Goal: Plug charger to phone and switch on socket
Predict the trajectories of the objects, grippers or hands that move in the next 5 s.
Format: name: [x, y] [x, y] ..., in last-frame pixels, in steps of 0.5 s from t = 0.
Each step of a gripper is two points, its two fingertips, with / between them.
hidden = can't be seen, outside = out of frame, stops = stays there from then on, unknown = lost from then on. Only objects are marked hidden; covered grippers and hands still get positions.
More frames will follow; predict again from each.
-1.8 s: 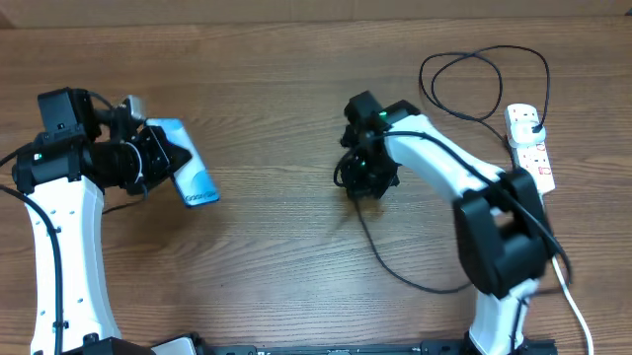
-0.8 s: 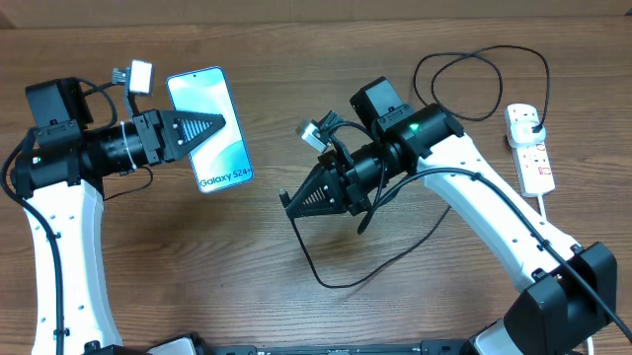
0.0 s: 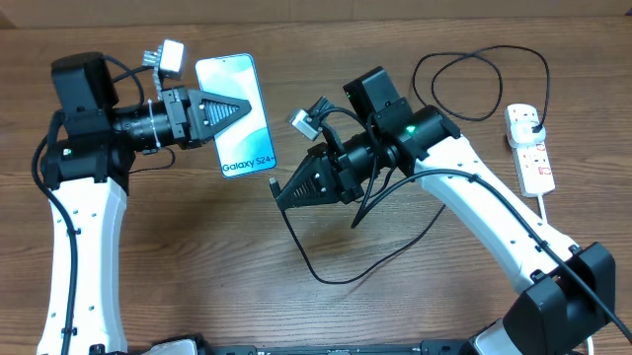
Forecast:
blue Galaxy smartphone: [235, 115] [243, 112] [250, 108] [250, 105] [249, 102] [249, 102] [248, 103] stops
black charger cable plug: [275, 187] [272, 185] [271, 182] [269, 179] [268, 175] stops
robot's left gripper: [247, 106]/[247, 106] [251, 104]/[251, 104] [261, 97]/[261, 97] [261, 98]/[261, 98] [261, 93]/[261, 93] [262, 97]/[262, 97] stops
robot's right gripper: [281, 203]/[281, 203] [279, 202]/[279, 202] [277, 198]/[277, 198] [273, 189]/[273, 189] [274, 191]/[274, 191] [273, 190]/[273, 190] stops

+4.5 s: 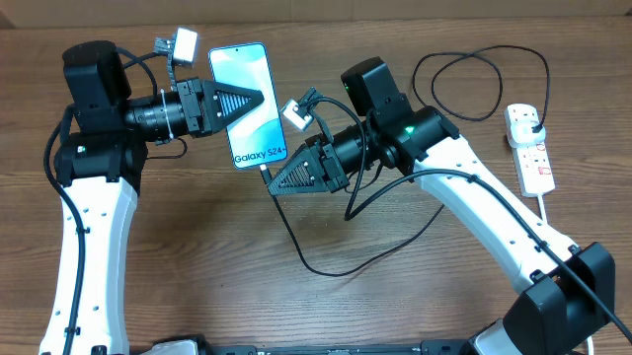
blue Galaxy smartphone: [248, 106] [246, 107] [237, 106] [235, 111] [244, 120] [246, 120] [246, 117] [243, 111] [240, 108] [242, 111] [251, 118]
black charger cable plug: [266, 174] [263, 174] [257, 174] [257, 180] [261, 184] [262, 184] [262, 182] [260, 178] [257, 176] [257, 179] [262, 187]
robot's left gripper: [260, 97]/[260, 97] [259, 100]/[259, 100] [248, 98]/[248, 98] [251, 105]/[251, 105] [256, 111]/[256, 111] [258, 111]/[258, 111] [258, 111]/[258, 111] [256, 101]/[256, 101] [254, 100]/[254, 100] [250, 99]/[250, 99] [263, 110]/[263, 110]
robot's right gripper: [273, 189]/[273, 189] [271, 188]/[271, 188] [261, 177]/[261, 177] [259, 160]/[259, 160] [276, 176]/[279, 170] [273, 199]/[278, 189] [266, 200]/[269, 193] [264, 188]/[264, 188] [264, 184]/[264, 184] [262, 175]/[262, 175] [288, 153]/[297, 148]

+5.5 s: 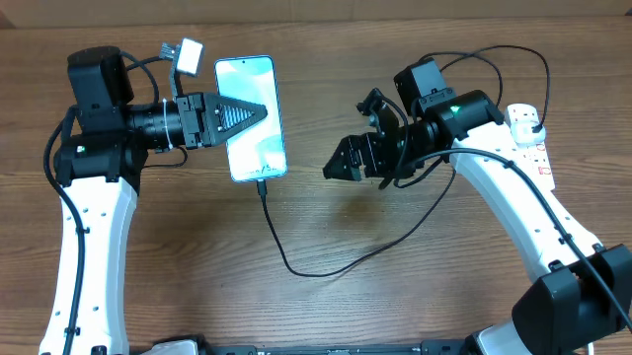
robot's right gripper: [330, 174]/[366, 172] [334, 176]/[373, 173] [336, 176]/[372, 173] [336, 174]/[371, 172] [335, 175]/[372, 172] [335, 175]/[372, 172] [335, 176]/[373, 173] [335, 176]/[373, 173] [332, 181]/[366, 175] [308, 208]/[315, 186] [263, 200]/[274, 184]

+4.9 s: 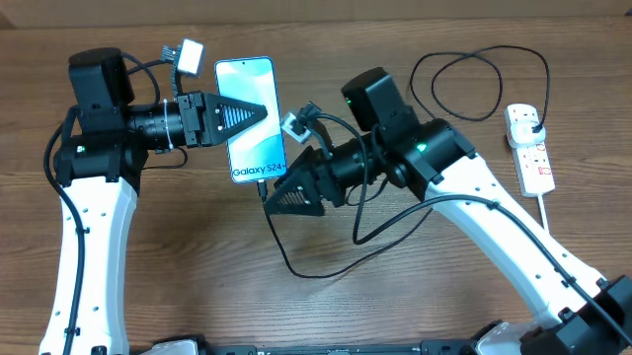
blue Galaxy smartphone: [251, 119] [245, 106] [242, 105] [240, 105] [239, 106] [238, 111] [250, 122] [255, 126] [264, 130] [272, 133] [287, 138]
black charger cable plug: [262, 188] [259, 176] [256, 175] [254, 175] [253, 176] [253, 180] [260, 190] [263, 195] [270, 198] [277, 200] [292, 200]
robot's left gripper: [263, 111]/[263, 111] [259, 100]/[259, 100] [255, 97]/[255, 97] [255, 99]/[255, 99] [253, 100]/[253, 100] [258, 111]/[258, 111] [261, 111]/[261, 111] [272, 122]/[272, 122] [277, 123]/[277, 123] [285, 126]/[286, 126] [265, 137]/[290, 128]
robot's right gripper: [269, 205]/[277, 187] [260, 185]/[267, 177] [259, 185]/[259, 185] [259, 184]/[259, 184] [258, 184]/[258, 184] [259, 167]/[259, 167] [276, 162]/[285, 153] [278, 165]/[287, 158] [275, 169]/[281, 163] [278, 164]/[280, 163] [297, 170]/[297, 170]

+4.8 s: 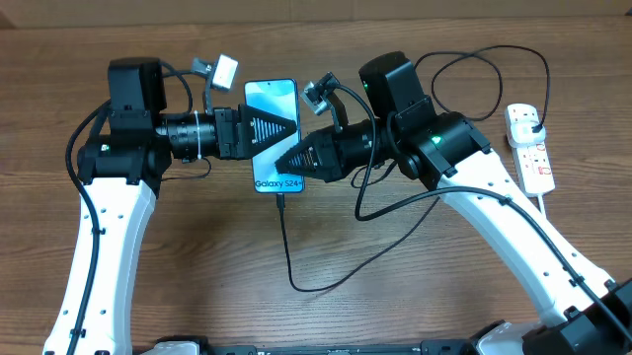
blue Galaxy smartphone: [275, 136] [306, 140] [322, 150] [327, 161] [330, 164] [328, 170] [321, 179] [318, 183] stops
black charger cable plug: [280, 200] [309, 199] [323, 205] [328, 210] [331, 210] [332, 215] [323, 223] [320, 226] stops
robot's left gripper: [279, 127]/[293, 126] [239, 150]/[275, 137] [210, 159]/[254, 144] stops
robot's right gripper: [282, 165]/[282, 165] [317, 169]/[317, 169] [326, 173]/[326, 173] [330, 184]/[330, 184] [332, 183]/[332, 183] [333, 183]/[335, 183] [326, 189]/[329, 189] [326, 189]/[329, 188] [332, 189]/[335, 189] [342, 189]/[371, 192] [376, 171]/[416, 181]

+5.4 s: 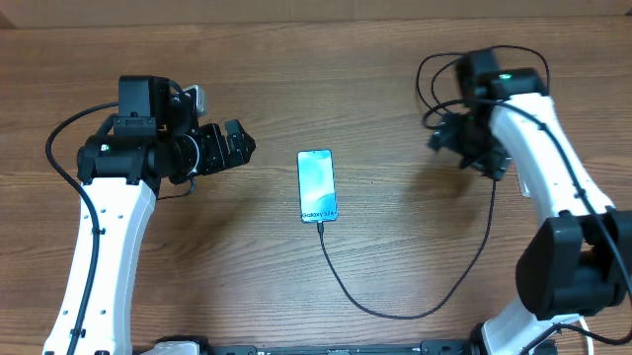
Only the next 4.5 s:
robot's right gripper: [442, 152]/[483, 173] [522, 138]/[556, 173] [548, 147]/[578, 185] [544, 148]/[573, 183] [544, 149]/[573, 184] [543, 149]/[573, 184] [539, 151]/[569, 186] [538, 151]/[568, 187] [548, 145]/[573, 183] [543, 149]/[568, 186]

